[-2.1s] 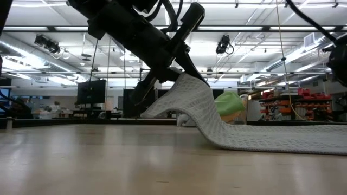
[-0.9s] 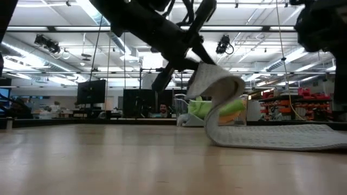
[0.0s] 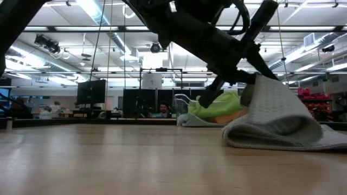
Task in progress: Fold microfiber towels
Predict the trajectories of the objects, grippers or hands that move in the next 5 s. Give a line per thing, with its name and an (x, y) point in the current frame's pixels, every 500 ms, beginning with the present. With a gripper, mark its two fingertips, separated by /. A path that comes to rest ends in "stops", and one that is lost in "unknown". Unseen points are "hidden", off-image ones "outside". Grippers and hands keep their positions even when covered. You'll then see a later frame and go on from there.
grey waffle-weave towel: (282, 122) (290, 126) (293, 135) (293, 135) (293, 135) (293, 135) (293, 135) (297, 135) (299, 135) (299, 135) (310, 136)
robot's left gripper: (279, 86)/(280, 85) (291, 85)/(298, 76) (286, 91)/(303, 69) (243, 119)/(261, 103) (213, 106)/(229, 96) (210, 121)/(229, 112) (232, 135)/(253, 122) (241, 141)/(262, 126) (234, 149)/(258, 133) (226, 152)/(251, 138) (249, 157)/(273, 138)

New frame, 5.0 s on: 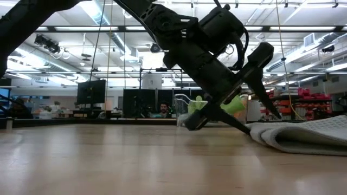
grey waffle-weave towel: (310, 136) (315, 135) (320, 134) (295, 117) (271, 100) (250, 85) (244, 75) (238, 65) (237, 63) (235, 70) (230, 83)
robot's left gripper: (249, 157)/(273, 138) (269, 153)/(278, 146) (282, 132)/(283, 131) (274, 102)/(275, 101) (253, 79)/(254, 78) (244, 53)/(245, 52) (240, 45)/(240, 44) (240, 37)/(241, 37) (239, 35)/(240, 34) (234, 38)/(234, 37) (226, 66)/(227, 65)
robot's right gripper: outside outside outside (336, 18)/(338, 25) (292, 16)/(295, 20) outside/(286, 3) outside outside outside outside outside

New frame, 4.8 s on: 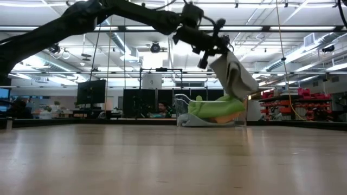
grey waffle-weave towel: (234, 75) (225, 95) (219, 99) (217, 100) (217, 101) (217, 101) (217, 102) (217, 102) (218, 103) (218, 104) (219, 105)
robot's left gripper: (232, 49)/(232, 49) (208, 86)/(208, 86) (198, 91)/(198, 91) (195, 93)/(201, 90) (195, 92)/(206, 86) (193, 77)/(202, 69) (184, 38)/(191, 28) outside outside outside outside
robot's right gripper: outside outside outside outside outside outside (243, 33)/(243, 33) (224, 66)/(224, 66) (229, 97)/(229, 97) (229, 102)/(229, 102) (211, 79)/(211, 79)

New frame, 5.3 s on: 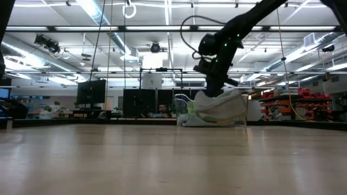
robot's right gripper: (207, 96)/(207, 96) (208, 103)/(208, 103) (208, 67)/(208, 67) (211, 25)/(212, 26) outside outside outside outside outside outside outside

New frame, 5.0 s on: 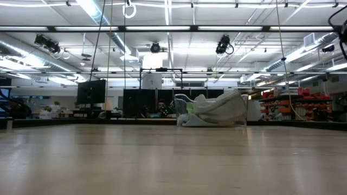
robot's left gripper: outside outside (123, 7)/outside (112, 11)/outside (97, 9)/outside (88, 12)/outside (93, 35)/(88, 22) stops

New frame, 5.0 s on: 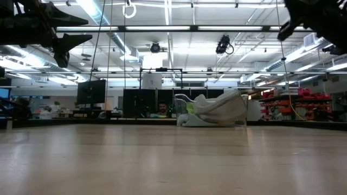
robot's left gripper: (93, 37)/(89, 23) (93, 34)/(88, 21) (93, 35)/(88, 21) (93, 34)/(88, 21) (93, 34)/(88, 21) (93, 35)/(88, 21) (93, 35)/(89, 22) (93, 37)/(89, 24) (93, 40)/(90, 27) (93, 41)/(90, 29) (94, 44)/(92, 33)
robot's right gripper: outside outside outside outside outside outside outside outside outside (291, 0)/(291, 1) (285, 9)/(285, 10)

